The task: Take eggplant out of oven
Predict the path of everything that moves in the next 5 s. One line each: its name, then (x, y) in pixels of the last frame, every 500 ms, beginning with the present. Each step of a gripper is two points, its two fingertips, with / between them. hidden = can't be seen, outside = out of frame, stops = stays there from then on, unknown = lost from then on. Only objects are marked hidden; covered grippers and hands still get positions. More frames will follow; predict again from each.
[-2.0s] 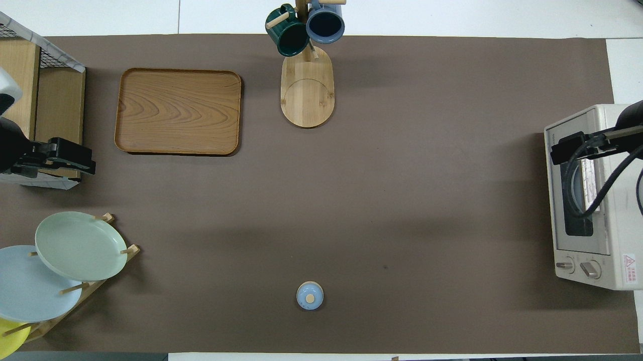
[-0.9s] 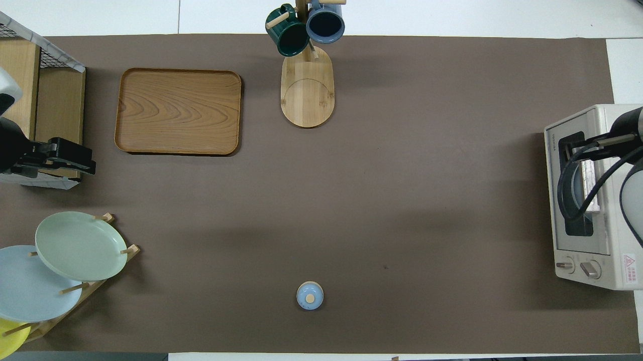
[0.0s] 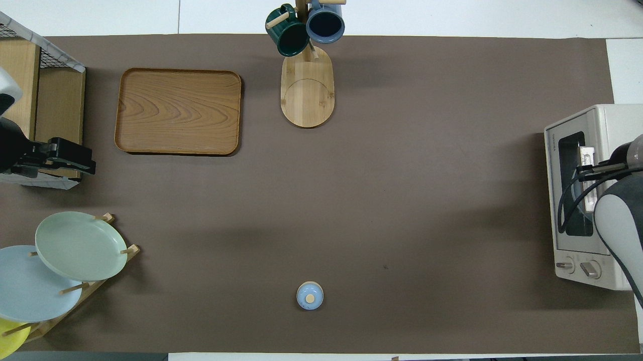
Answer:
toaster oven door: (577, 183) (576, 183) (571, 183) (551, 184) (528, 187) (523, 188) stops
light blue plate: hidden hidden hidden hidden hidden hidden (583, 190) (583, 190) hidden hidden (568, 184)
robot's right gripper: (592, 173)/(591, 173) (589, 176)/(589, 176) (580, 176)/(580, 176) (545, 174)/(544, 174) (497, 173)/(496, 173) (486, 174)/(485, 174) (480, 175)/(480, 175) (464, 177)/(460, 177) (516, 179)/(496, 179) (545, 185)/(525, 185) (537, 186)/(522, 187)

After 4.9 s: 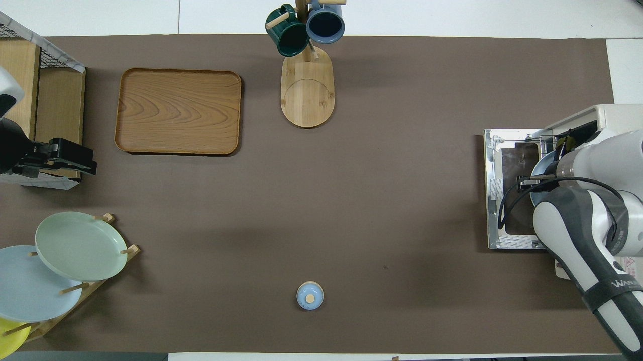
light blue plate: (569, 185) (567, 182) hidden (383, 198) (347, 196) (324, 194) stops
dark purple eggplant: (570, 171) (562, 168) (524, 158) (440, 176) (376, 182) (348, 182) stops
robot's left gripper: (89, 167)/(34, 170) (89, 167)/(34, 170) (87, 166)/(32, 170) (80, 163)/(25, 168) (81, 159)/(28, 165) (77, 158)/(24, 165) (83, 156)/(31, 162) (148, 149)/(100, 152) (285, 165)/(243, 165) (350, 194)/(312, 193) (358, 194)/(323, 193)
robot's right gripper: (539, 186)/(522, 186) (530, 187)/(528, 187) (457, 188)/(455, 189) (360, 200)/(359, 200) (297, 198)/(295, 198) (292, 196)/(288, 196) (301, 185)/(291, 186) (397, 165)/(396, 165) (458, 169)/(458, 169) (472, 182)/(472, 182) (482, 187)/(482, 187)

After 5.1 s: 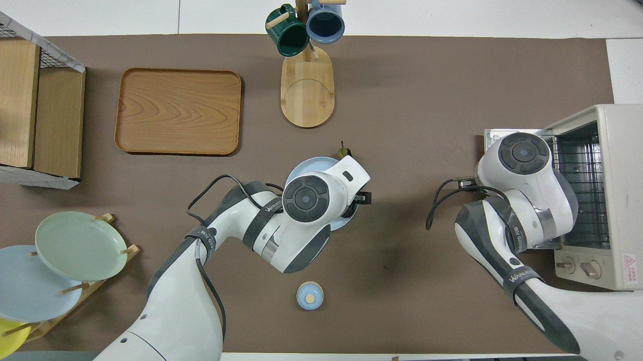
toaster oven door: (520, 189) (525, 187) (560, 183) (572, 183) stops
dark purple eggplant: (347, 183) (346, 183) (334, 176) (262, 136) (192, 106) (167, 95) (177, 95) (182, 95) stops
robot's left gripper: (358, 194)/(323, 193) (354, 193)/(329, 192) (344, 185)/(330, 185) (265, 139)/(249, 142) (178, 111)/(163, 113) (177, 101)/(162, 103) (182, 104)/(156, 105) (172, 96)/(135, 97) (114, 102)/(63, 104) (84, 163)/(25, 166) (89, 175)/(31, 182)
robot's right gripper: (483, 187)/(483, 187) (493, 181)/(493, 181) (553, 172)/(553, 173) (580, 172)/(579, 173) (584, 168)/(575, 170) (562, 155)/(547, 158) (586, 150)/(533, 161) (604, 156)/(549, 167) (609, 156)/(554, 167) stops

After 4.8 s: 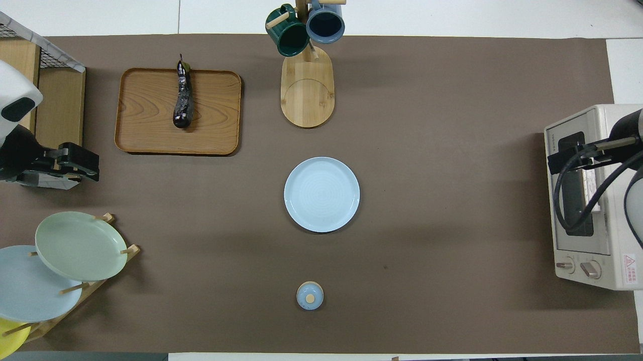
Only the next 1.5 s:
robot's left gripper: (91, 173)/(34, 178) (80, 172)/(22, 181) stops

